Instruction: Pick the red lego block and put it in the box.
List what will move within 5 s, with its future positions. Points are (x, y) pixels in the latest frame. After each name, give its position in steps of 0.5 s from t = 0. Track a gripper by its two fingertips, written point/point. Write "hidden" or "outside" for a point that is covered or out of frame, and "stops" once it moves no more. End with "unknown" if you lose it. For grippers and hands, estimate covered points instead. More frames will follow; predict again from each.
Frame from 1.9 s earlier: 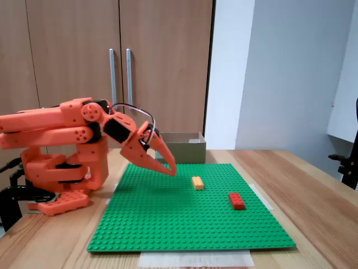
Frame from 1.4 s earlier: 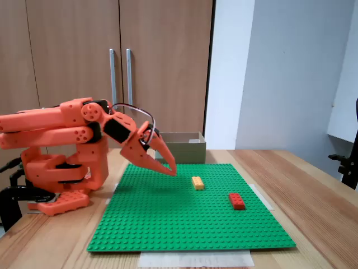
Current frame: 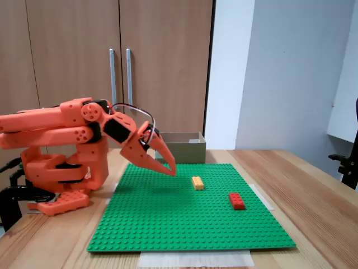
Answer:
gripper: (172, 182)/(172, 182) (172, 182)/(172, 182) (172, 182)/(172, 182) (172, 182)/(172, 182) (172, 182)/(172, 182) (172, 182)/(172, 182) (172, 182)/(172, 182) (170, 178)/(170, 178) (183, 161)/(183, 161) (203, 167)/(203, 167) (228, 177)/(228, 177)

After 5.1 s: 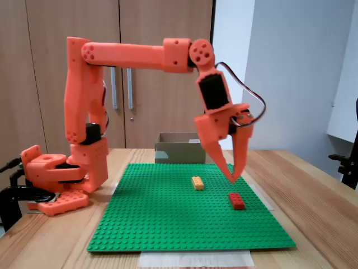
red lego block: (237, 201) (237, 201) (237, 201) (237, 201) (237, 201) (237, 201) (236, 201) (234, 200) (237, 193) (231, 148) (201, 114)
gripper: (233, 180)/(233, 180) (240, 193)/(252, 191) (229, 192)/(256, 190) (230, 190)/(260, 185) (223, 197)/(249, 196) (223, 200)/(247, 200) (225, 202)/(249, 200) (228, 201)/(235, 200) (231, 195)/(238, 194) (228, 151)/(235, 148) (200, 115)/(205, 111)

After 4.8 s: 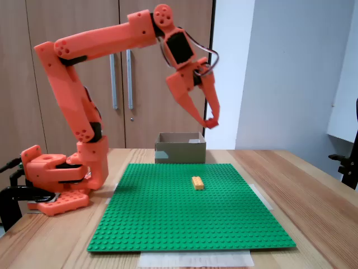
red lego block: (211, 123) (187, 99) (177, 104) (173, 109) (178, 117) (181, 124) (183, 130) (183, 135) (185, 137) (187, 137) (189, 139)
gripper: (210, 128)/(216, 125) (185, 103)/(189, 99) (167, 105)/(170, 102) (169, 113)/(172, 110) (175, 119)/(178, 117) (181, 130)/(184, 128) (181, 133)/(184, 131) (180, 139)/(184, 137) (183, 140)/(186, 138) (184, 139)/(188, 137) (187, 142)/(190, 140)

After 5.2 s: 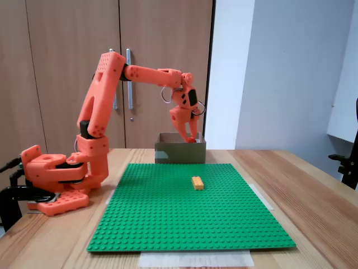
red lego block: (191, 141) (191, 141) (183, 140) (179, 142) hidden hidden hidden hidden hidden hidden hidden
gripper: (188, 144)/(192, 142) (189, 143)/(192, 141) (182, 141)/(185, 140) (176, 147)/(180, 146) (176, 151)/(180, 149) (175, 150)/(183, 146) (182, 125)/(184, 123) (208, 99)/(208, 99) (225, 94)/(225, 94) (214, 106)/(214, 106) (199, 130)/(200, 130)

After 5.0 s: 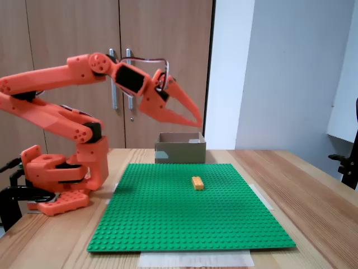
gripper: (199, 130)/(200, 130) (187, 154)/(187, 154) (180, 172)/(180, 172) (176, 181)/(176, 181) (176, 182)/(176, 182) (173, 184)/(173, 184) stops

